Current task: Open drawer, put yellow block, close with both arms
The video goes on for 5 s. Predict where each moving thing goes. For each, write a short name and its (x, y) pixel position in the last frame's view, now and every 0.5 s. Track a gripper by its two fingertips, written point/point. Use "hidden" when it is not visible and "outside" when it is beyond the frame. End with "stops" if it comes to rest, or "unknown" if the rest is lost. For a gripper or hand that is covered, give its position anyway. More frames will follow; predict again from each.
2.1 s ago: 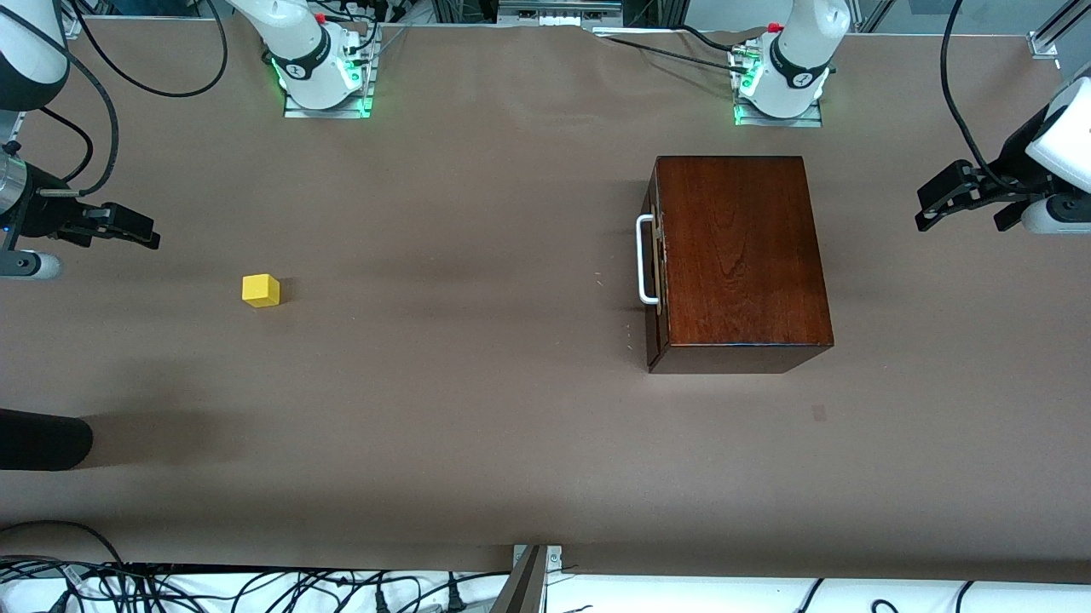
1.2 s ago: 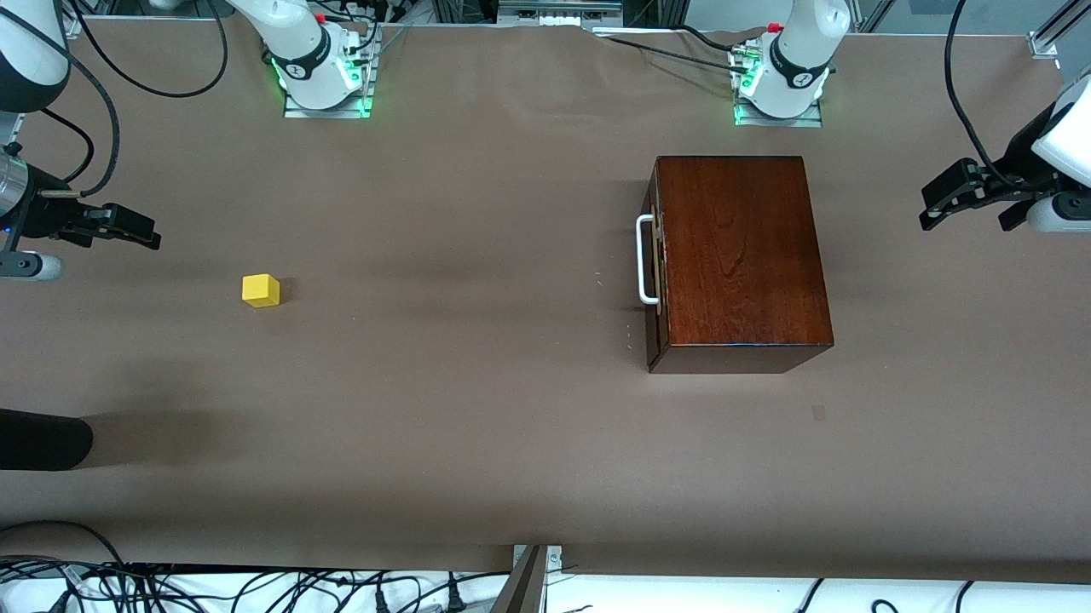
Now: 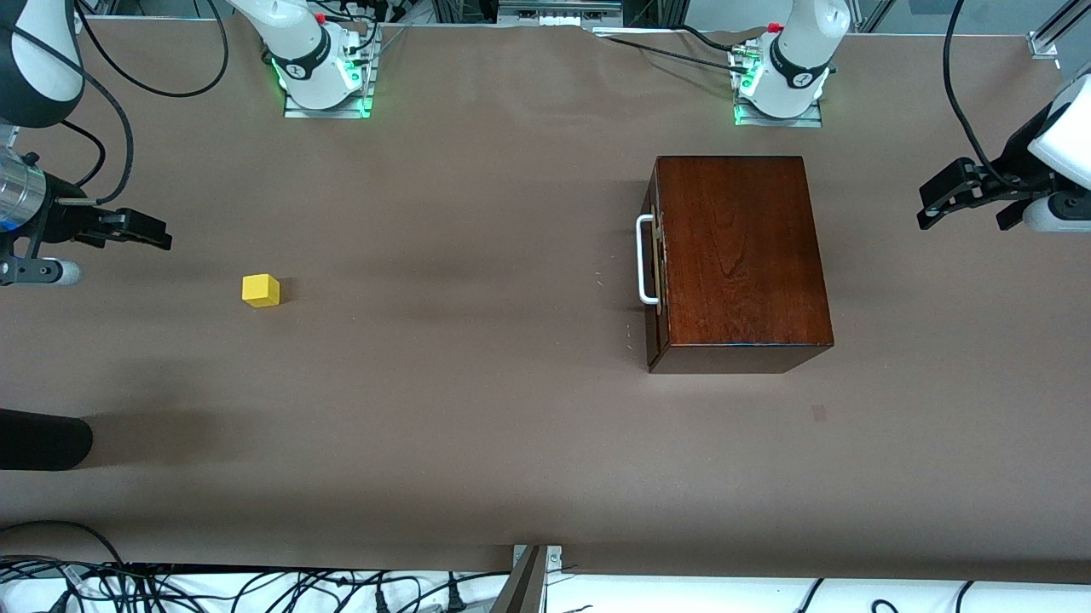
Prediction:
robot's left gripper: (922, 221)/(996, 222) (907, 217)/(981, 220) (883, 217)/(956, 221) (760, 218)/(827, 221) (635, 199)/(695, 201) (596, 221)/(649, 221) (589, 237)/(639, 237) (596, 254)/(644, 254) (597, 264)/(644, 264) (595, 264)/(643, 264) (584, 265)/(632, 261)

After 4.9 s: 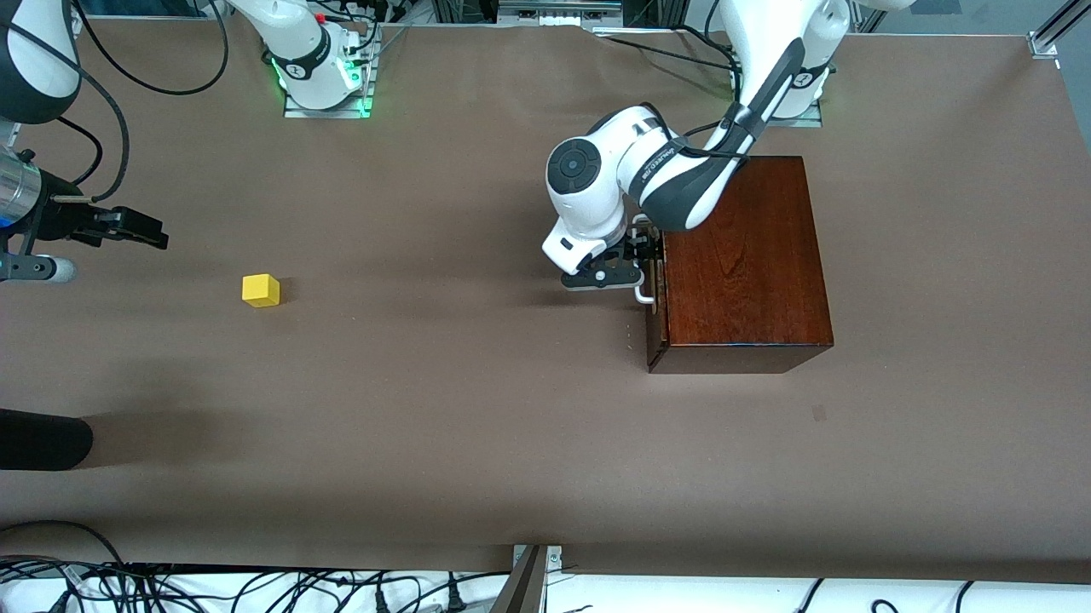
wooden drawer with white handle: (725, 264) (706, 264) (688, 264) (670, 264) (665, 264) (660, 264) stops
robot's left gripper: (590, 265)/(637, 262) (557, 262)/(604, 257) (545, 265)/(592, 259) (531, 268)/(578, 261) (530, 270)/(577, 262) (519, 269)/(566, 262) (519, 268)/(566, 260) (525, 246)/(574, 237) (550, 239)/(606, 226) (637, 248)/(701, 241) (744, 237)/(811, 237)
robot's right gripper: (102, 240)/(163, 243) (104, 241)/(164, 244) (107, 243)/(167, 246) (107, 244)/(167, 246) (108, 245)/(167, 247) (113, 254)/(173, 256) (156, 276)/(210, 273) (196, 286)/(245, 279) (215, 294)/(262, 286) (228, 299)/(272, 288) (234, 298)/(277, 287)

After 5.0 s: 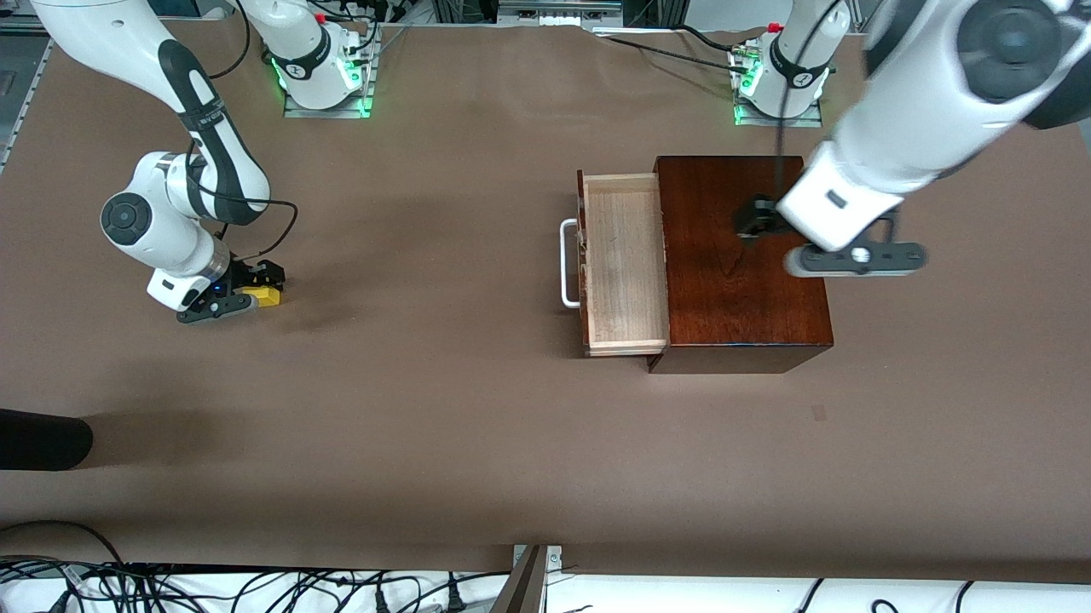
yellow block: (261, 291) (261, 291) (255, 293) (217, 298) (258, 301) (339, 297) (422, 288) (496, 272) (553, 247) (583, 233) (594, 235)
robot's left gripper: (749, 237)/(817, 236) (799, 211)/(866, 210) (857, 225)/(923, 224) (891, 226)/(959, 224) (892, 224)/(960, 222) (898, 231)/(965, 228) (895, 239)/(963, 237) stops
robot's right gripper: (234, 297)/(277, 287) (242, 296)/(277, 288) (244, 299)/(269, 293) (206, 301)/(235, 292) (236, 308)/(267, 293) (329, 304)/(357, 283) (411, 302)/(434, 277) (479, 287)/(497, 260) (540, 258)/(553, 230) (572, 249)/(580, 221) (598, 245)/(600, 218)

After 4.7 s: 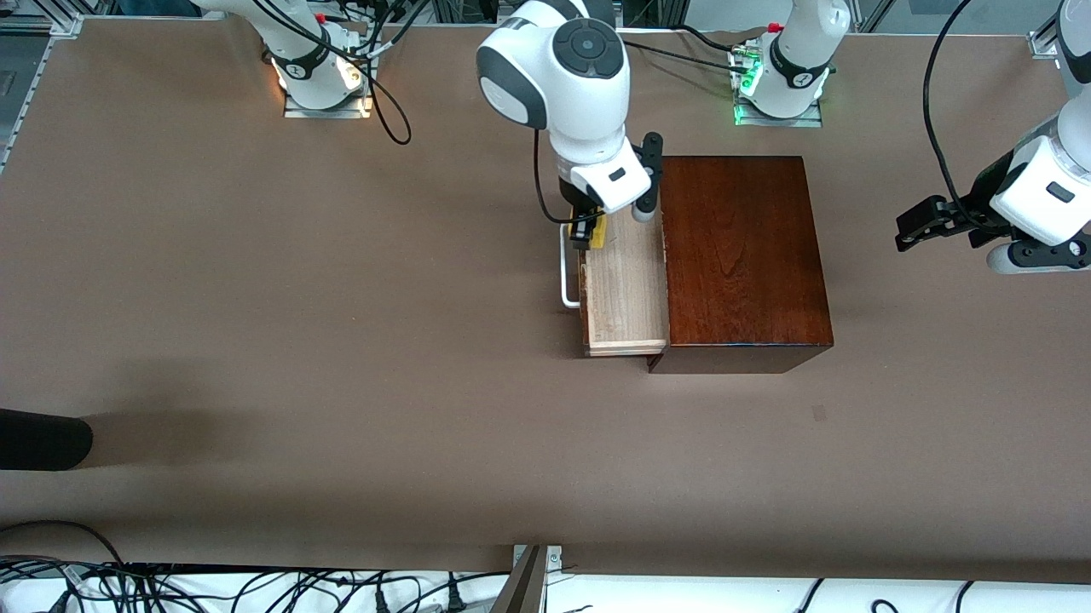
yellow block: (590, 230) (597, 240) (605, 250) (608, 255) stops
robot's left gripper: (900, 244)/(969, 240) (900, 244)/(969, 240) (900, 244)/(969, 240) (900, 244)/(969, 240) (900, 244)/(969, 240) (900, 244)/(969, 240) (901, 244)/(969, 240) (902, 247)/(970, 243) (907, 250)/(976, 247) (882, 252)/(951, 250) (745, 230)/(811, 220)
robot's right gripper: (583, 246)/(588, 218) (606, 253)/(605, 227) (607, 265)/(604, 240) (610, 275)/(607, 250) (609, 278)/(605, 254) (611, 280)/(608, 256) (606, 267)/(603, 224) (591, 245)/(591, 198) (492, 279)/(508, 228) (382, 298)/(416, 244) (243, 285)/(304, 251)

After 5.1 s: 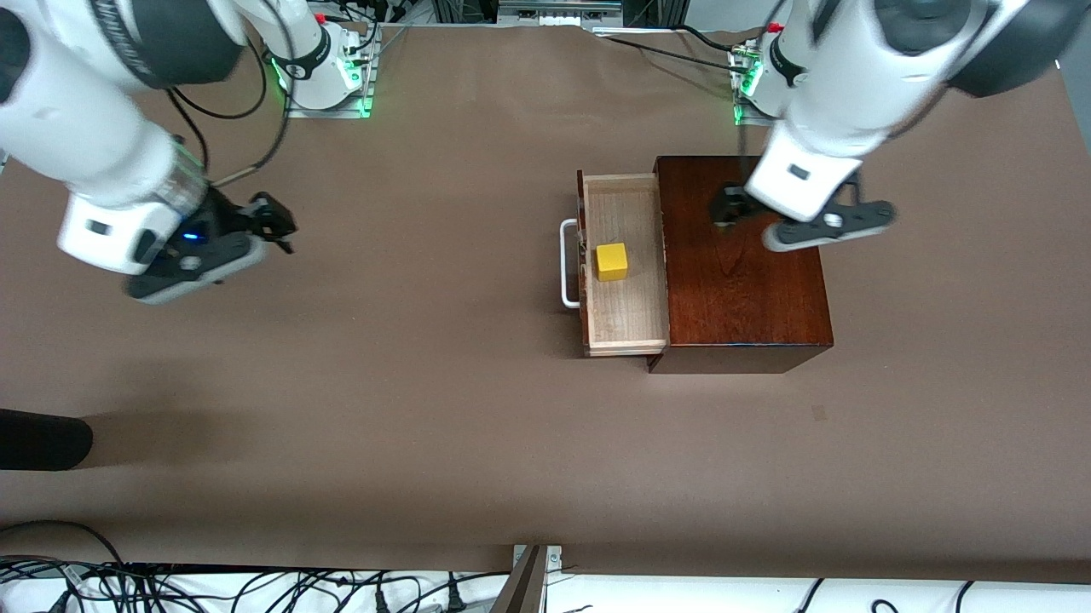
yellow block: (610, 262) (610, 262) (610, 262) (610, 262) (610, 262) (610, 262) (610, 262) (611, 262) (616, 262) (626, 262) (638, 262)
wooden drawer with white handle: (656, 264) (656, 264) (656, 264) (656, 264) (656, 264) (656, 264) (656, 264) (657, 264) (662, 264) (672, 264) (684, 264)
robot's left gripper: (719, 226)/(783, 214) (609, 213)/(662, 188) (545, 221)/(585, 186) (530, 247)/(558, 207) (537, 270)/(561, 229) (538, 272)/(555, 245) (545, 262)/(545, 261) (553, 271)/(553, 271) (555, 271)/(555, 271) (570, 270)/(570, 270) (576, 271)/(576, 271)
robot's right gripper: (218, 276)/(283, 250) (126, 249)/(193, 249) (86, 237)/(152, 243) (93, 241)/(158, 245) (99, 246)/(162, 251) stops

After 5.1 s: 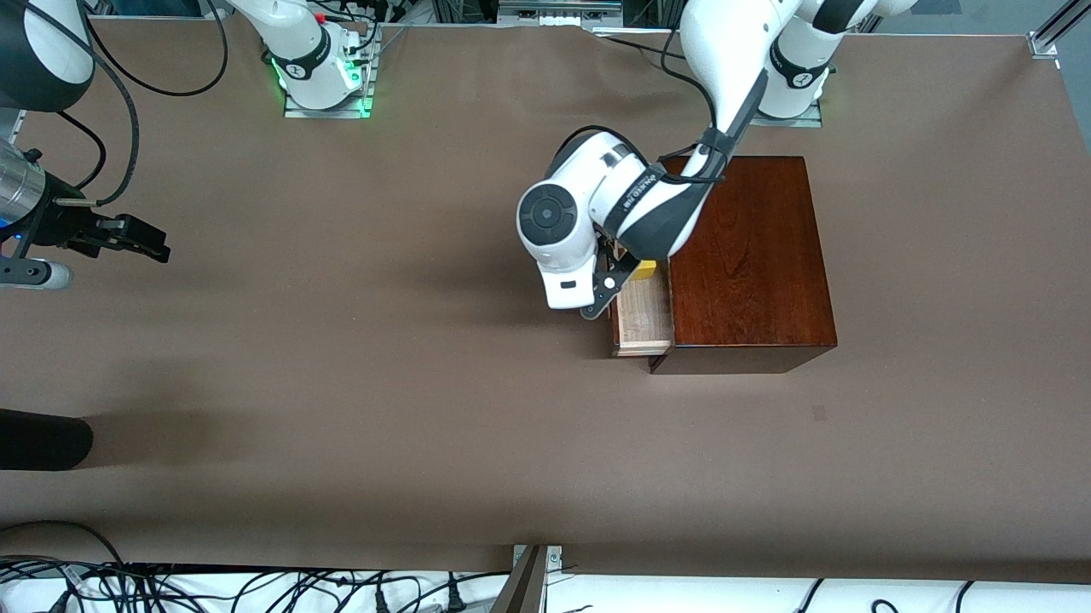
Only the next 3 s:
wooden drawer with white handle: (687, 264) (728, 264) stops
robot's left gripper: (581, 272)/(581, 272) (630, 296)/(630, 296) (621, 292)/(623, 289) (591, 271)/(622, 243) (673, 267)/(728, 239) (806, 246)/(871, 237) (877, 249)/(943, 252)

